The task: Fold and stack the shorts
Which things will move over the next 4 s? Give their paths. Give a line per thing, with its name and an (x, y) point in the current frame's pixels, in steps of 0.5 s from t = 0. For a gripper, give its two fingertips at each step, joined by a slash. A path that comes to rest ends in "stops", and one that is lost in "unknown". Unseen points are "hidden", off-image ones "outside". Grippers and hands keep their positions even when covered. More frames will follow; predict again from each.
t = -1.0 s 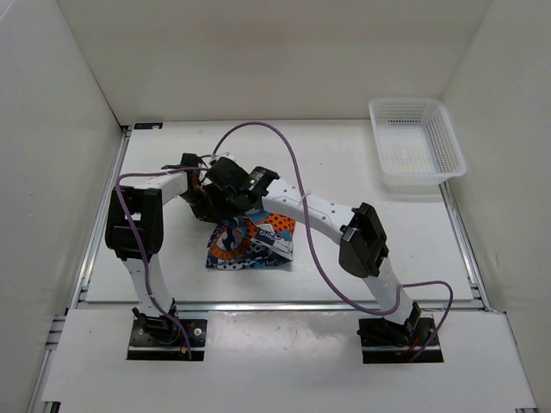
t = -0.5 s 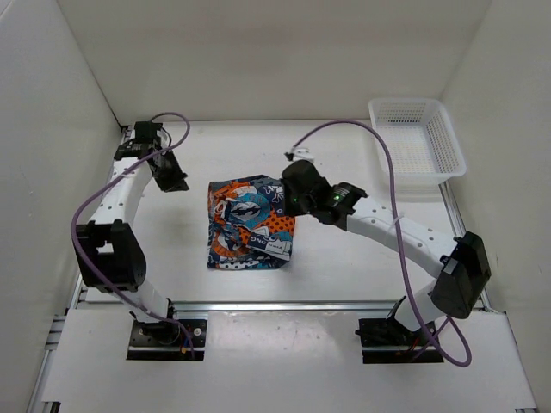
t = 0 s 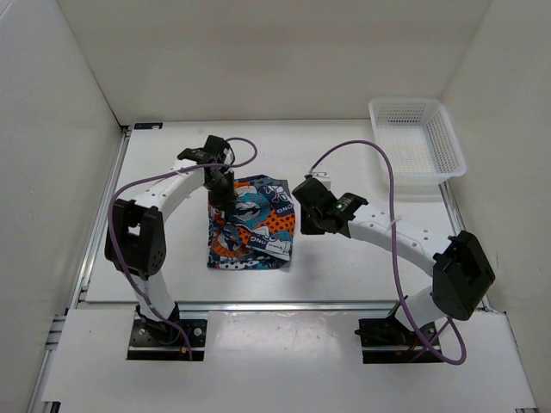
colorful patterned shorts: (251, 223) (248, 223) (240, 224) (228, 219) (226, 219) (244, 215) (271, 210) stops
robot's left gripper: (236, 212)/(236, 212) (230, 209)/(249, 206) (219, 209)/(237, 206) (204, 204)/(221, 200) (195, 202)/(212, 195) (199, 217)/(214, 211) (243, 201)/(262, 197) (209, 157)/(237, 149) (174, 186)/(204, 177)
robot's right gripper: (305, 228)/(306, 228) (310, 225)/(312, 225) (310, 224)/(312, 224) (298, 215)/(299, 215) (250, 215)/(250, 215) (259, 232)/(259, 232) (302, 230)/(304, 230) (361, 169)/(395, 178) (386, 206)/(421, 216)

